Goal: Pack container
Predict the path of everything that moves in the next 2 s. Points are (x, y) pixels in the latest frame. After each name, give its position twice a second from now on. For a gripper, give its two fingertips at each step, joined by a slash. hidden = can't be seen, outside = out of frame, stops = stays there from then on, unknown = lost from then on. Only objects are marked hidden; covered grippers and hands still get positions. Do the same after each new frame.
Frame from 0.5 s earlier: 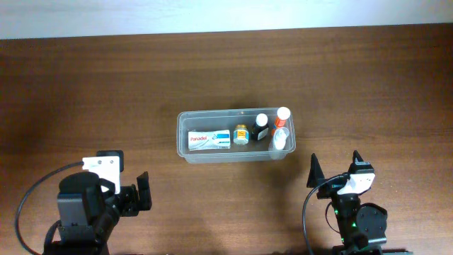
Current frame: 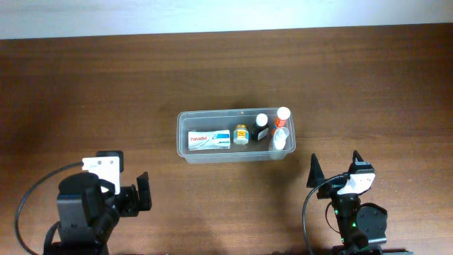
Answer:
robot's left gripper: (104, 177)/(146, 176) (105, 176)/(145, 173) (112, 165)/(150, 162) stops

